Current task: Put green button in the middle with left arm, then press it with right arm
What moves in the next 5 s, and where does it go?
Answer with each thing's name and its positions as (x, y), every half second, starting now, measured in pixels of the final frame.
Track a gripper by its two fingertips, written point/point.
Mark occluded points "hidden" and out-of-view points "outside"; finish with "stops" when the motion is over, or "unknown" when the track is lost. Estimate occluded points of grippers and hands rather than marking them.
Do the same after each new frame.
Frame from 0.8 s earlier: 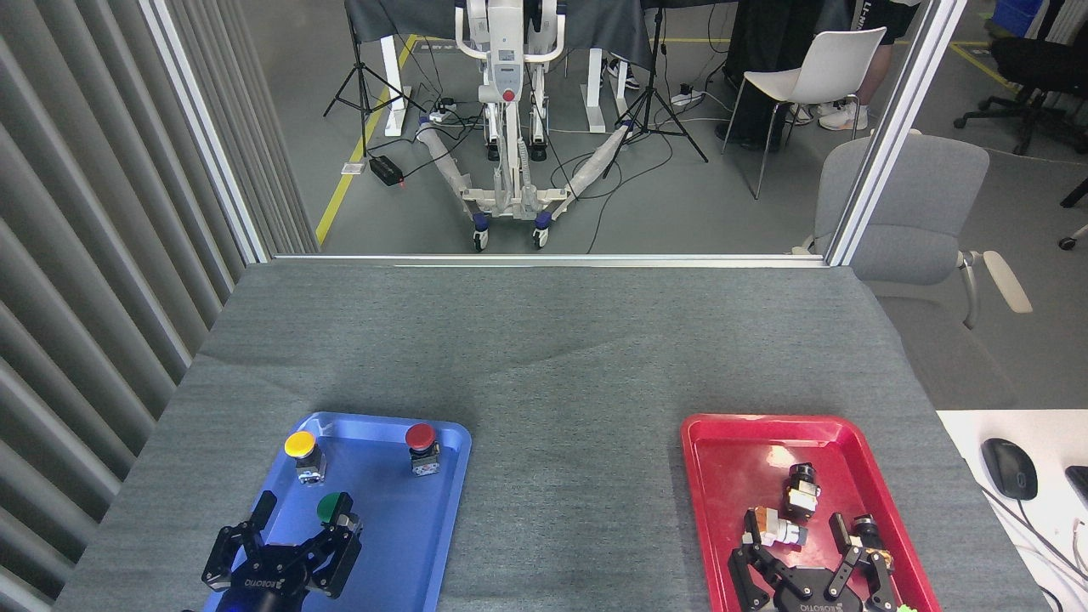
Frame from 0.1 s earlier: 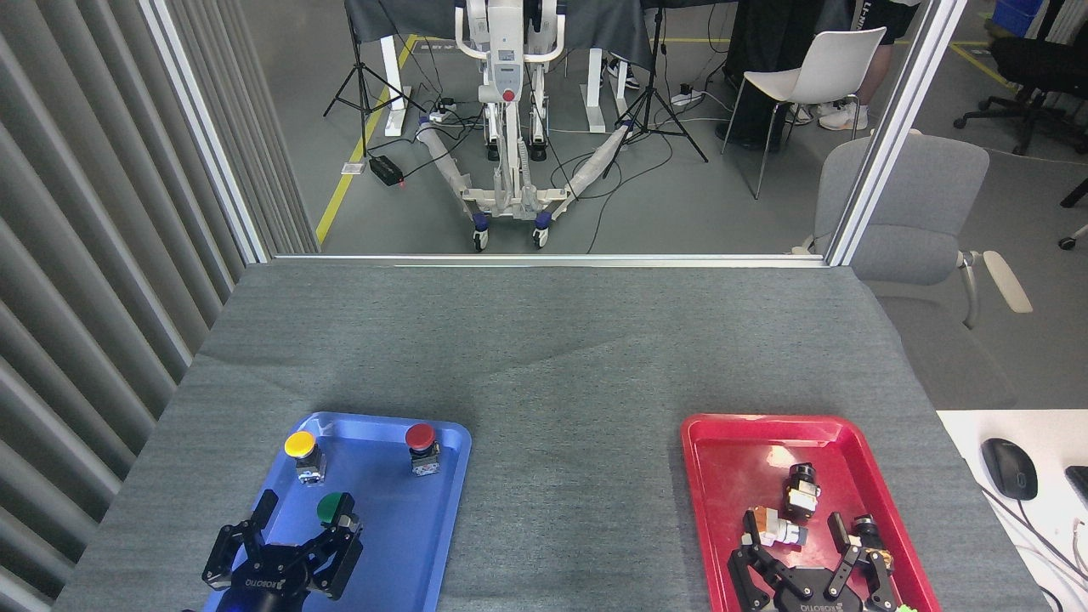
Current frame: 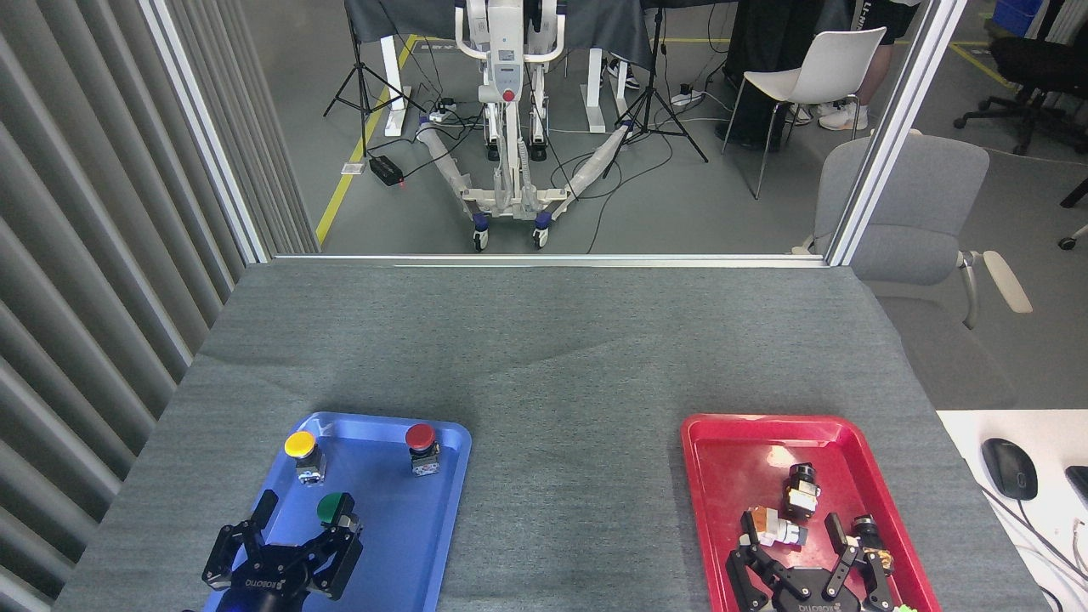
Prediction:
green push button: (337, 517) (337, 517) (337, 517) (337, 517) (337, 517) (385, 495) (556, 503) (590, 513) stops
robot's left gripper: (274, 486)/(343, 488) (271, 489)/(341, 491) (282, 514)/(348, 518) (293, 511)/(357, 518) (310, 503)/(360, 508) (366, 490)/(366, 490) (585, 482)/(585, 482) (595, 499)/(595, 499) (563, 480)/(615, 517) (408, 462)/(474, 484) (239, 485)/(311, 490)
robot's right gripper: (827, 512)/(748, 513) (825, 512)/(747, 513) (824, 513)/(746, 513) (822, 512)/(744, 513) (821, 512)/(744, 513) (820, 513)/(742, 514) (820, 512)/(743, 514) (818, 515)/(741, 516) (798, 517)/(723, 519) (754, 503)/(683, 509) (615, 482)/(602, 485)

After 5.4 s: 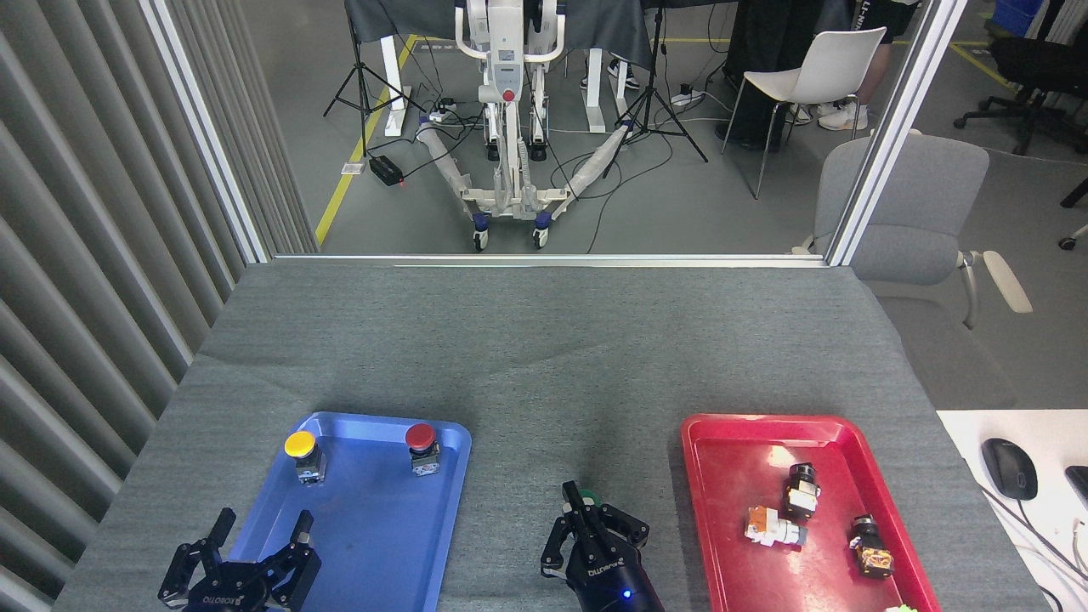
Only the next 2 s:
robot's left gripper: (232, 503)/(303, 505) (225, 506)/(295, 503) (223, 511)/(293, 509) (216, 521)/(287, 519) (206, 523)/(276, 521)
robot's right gripper: (568, 484)/(566, 484) (570, 498)/(566, 499) (587, 479)/(564, 485) (719, 487)/(647, 498) (843, 529)/(763, 526)

